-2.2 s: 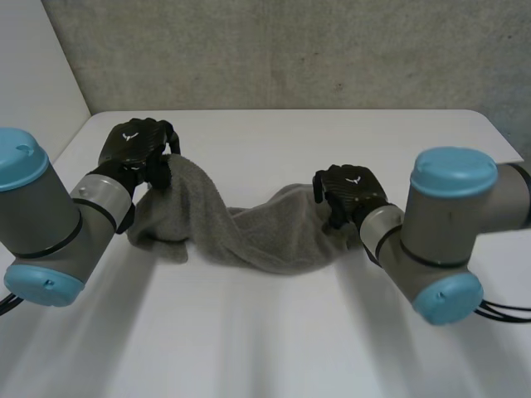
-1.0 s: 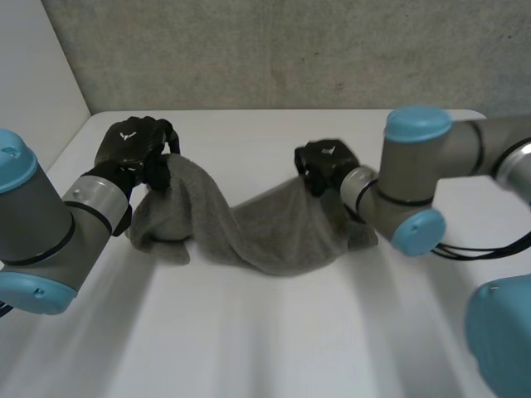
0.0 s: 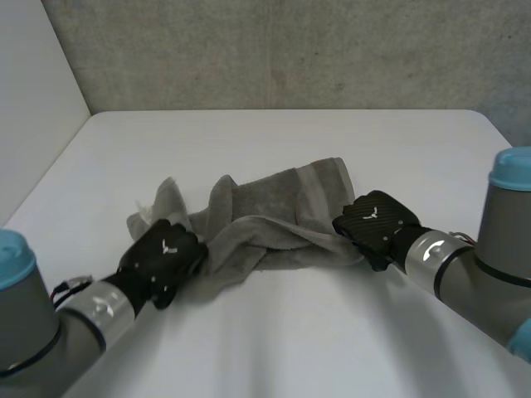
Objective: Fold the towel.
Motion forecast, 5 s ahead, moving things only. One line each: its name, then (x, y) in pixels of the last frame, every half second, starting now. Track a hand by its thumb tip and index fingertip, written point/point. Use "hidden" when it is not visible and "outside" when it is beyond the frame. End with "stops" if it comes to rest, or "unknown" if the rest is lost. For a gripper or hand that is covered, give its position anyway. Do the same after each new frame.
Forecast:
gray towel: (252, 229) (253, 232) (253, 234) (256, 176) (271, 152) (292, 219) (290, 222) stops
left robot hand: (164, 303)/(205, 254) (162, 303)/(210, 238) (168, 262)/(193, 227) (145, 150)/(159, 114) (134, 146)/(150, 118) (128, 258)/(153, 224) (134, 265)/(161, 226) (139, 266)/(168, 226) (144, 281)/(177, 237) (150, 298)/(187, 250) (142, 304)/(179, 264)
right robot hand: (377, 267)/(339, 231) (387, 269)/(348, 230) (385, 275)/(346, 236) (382, 142)/(356, 107) (375, 166)/(344, 132) (392, 279)/(353, 242) (403, 295)/(369, 255) (426, 281)/(397, 241) (432, 269)/(407, 226) (432, 273)/(407, 230) (430, 275)/(404, 232)

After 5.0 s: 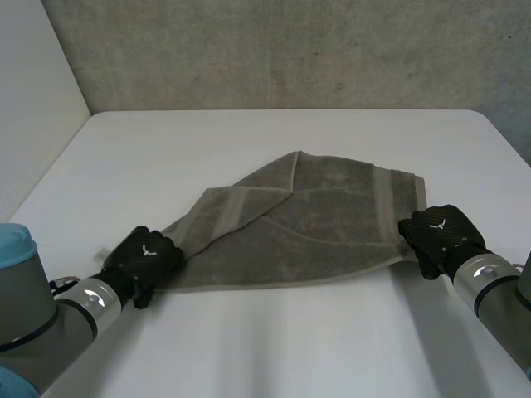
gray towel: (290, 226) (289, 224) (289, 212) (283, 162) (276, 128) (272, 164) (274, 218) (276, 221) (279, 220) (280, 224) (280, 224)
left robot hand: (142, 304)/(179, 264) (130, 289)/(163, 252) (119, 261)/(147, 226) (77, 115)/(94, 84) (85, 84)/(101, 60) (74, 157)/(95, 128) (70, 221)/(98, 187) (92, 212)/(119, 178) (133, 201)/(153, 171) (150, 207)/(169, 149) (153, 228)/(174, 154)
right robot hand: (430, 275)/(404, 232) (426, 278)/(400, 235) (432, 260)/(407, 219) (482, 109)/(453, 74) (474, 78)/(446, 44) (478, 146)/(448, 110) (484, 226)/(446, 188) (465, 223)/(432, 188) (426, 201)/(405, 172) (414, 202)/(394, 156) (423, 247)/(400, 199)

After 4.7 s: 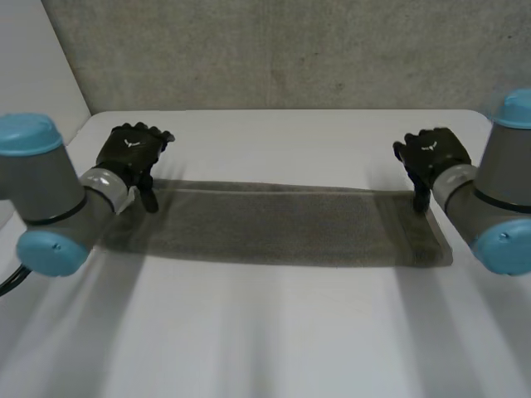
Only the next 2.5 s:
gray towel: (280, 224) (280, 224) (338, 234) (331, 238) (301, 238) (301, 238)
left robot hand: (153, 209)/(172, 138) (153, 241)/(175, 164) (152, 241)/(174, 162) (152, 241)/(175, 162) (154, 243)/(177, 164) (157, 246)/(180, 167)
right robot hand: (420, 209)/(397, 151) (425, 273)/(402, 231) (497, 215)/(480, 179) (381, 226)/(367, 194) (298, 266)/(279, 228) (391, 276)/(363, 224)

